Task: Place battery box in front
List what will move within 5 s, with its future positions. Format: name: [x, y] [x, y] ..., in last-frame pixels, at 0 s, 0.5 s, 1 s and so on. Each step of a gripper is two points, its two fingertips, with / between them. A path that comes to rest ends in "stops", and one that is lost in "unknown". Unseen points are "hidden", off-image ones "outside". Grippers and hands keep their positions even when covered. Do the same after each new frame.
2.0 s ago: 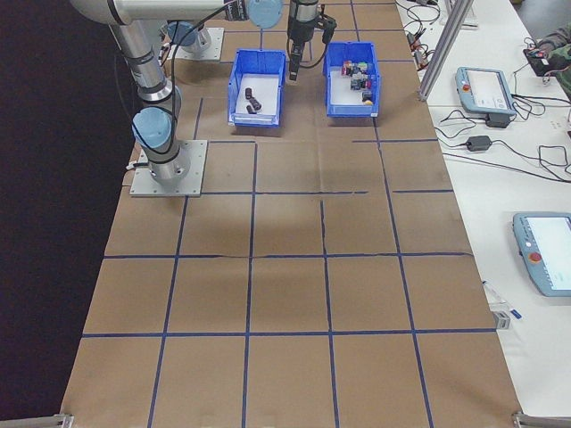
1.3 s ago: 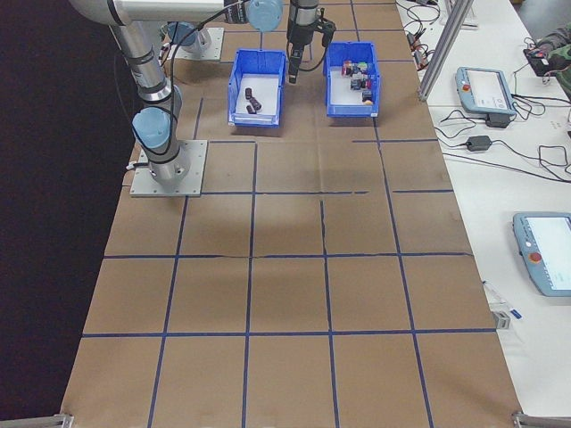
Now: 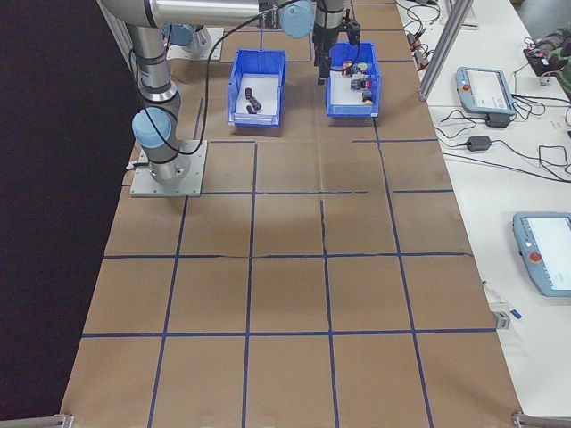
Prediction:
blue bin with dark batteries: [257, 87] [257, 87] [257, 87] [257, 87] [257, 87] [257, 87] [259, 87] [263, 87] [265, 85] [269, 78] [284, 68]
blue bin with colored push buttons: [352, 79] [352, 79] [352, 79] [352, 79] [352, 79] [352, 79] [353, 79] [355, 78] [362, 82] [376, 97] [385, 123]
robot's left gripper: outside/[279, 7] [247, 15]/[268, 16] [234, 30]/[256, 32] [226, 47]/[248, 51] [226, 65]/[247, 67] [234, 78]/[244, 79] [239, 82]/[239, 82] [243, 83]/[243, 83] [244, 80]/[244, 80] [246, 74]/[246, 74] [263, 60]/[263, 60]
robot's right gripper: [317, 67]/[321, 84] [325, 63]/[340, 78] [326, 52]/[348, 60] [324, 46]/[347, 48] [319, 55]/[340, 55] [317, 67]/[334, 67] [324, 70]/[328, 70] [327, 69]/[329, 69] [339, 68]/[340, 68] [352, 83]/[353, 83] [356, 107]/[357, 107]

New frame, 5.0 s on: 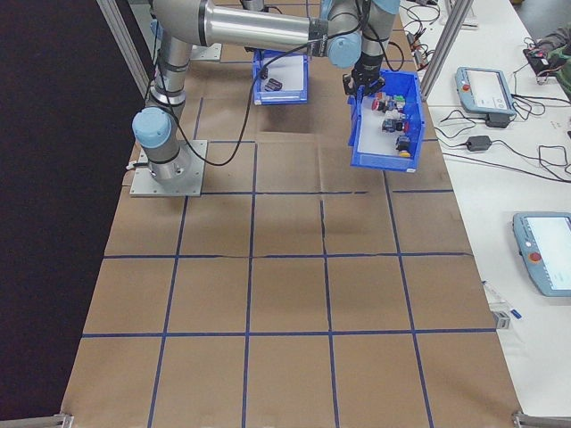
blue bin with dark batteries: [281, 69] [312, 63] [344, 69] [357, 76] [359, 82] stops
blue bin with colored push buttons: [386, 120] [369, 146] [344, 148] [333, 148] [325, 146] [312, 145] [299, 141] [286, 128] [280, 117] [275, 107] [270, 96]
robot's left gripper: [261, 61]/[261, 61] [290, 57]/[290, 57] [323, 66]/[323, 66] [333, 77]/[334, 77] [327, 80]/[341, 79] [325, 76]/[346, 74] [325, 52]/[347, 52] [315, 9]/[332, 18] outside outside outside
robot's right gripper: [357, 104]/[358, 104] [338, 130]/[339, 130] [314, 135]/[315, 135] [297, 134]/[299, 134] [294, 132]/[296, 132] [286, 131]/[287, 131] [269, 130]/[270, 130] [260, 119]/[261, 119] [251, 101]/[252, 101] [246, 92]/[247, 92] [246, 87]/[248, 87]

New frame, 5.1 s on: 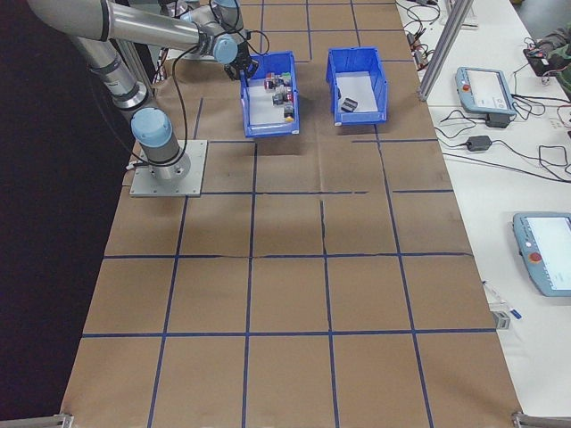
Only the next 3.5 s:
robot's right gripper: [246, 87]/[248, 87] [245, 87]/[247, 87] [234, 85]/[255, 84] [239, 77]/[260, 75] [253, 69]/[275, 71] [273, 71]/[290, 79] [294, 66]/[299, 80] [307, 67]/[309, 84]

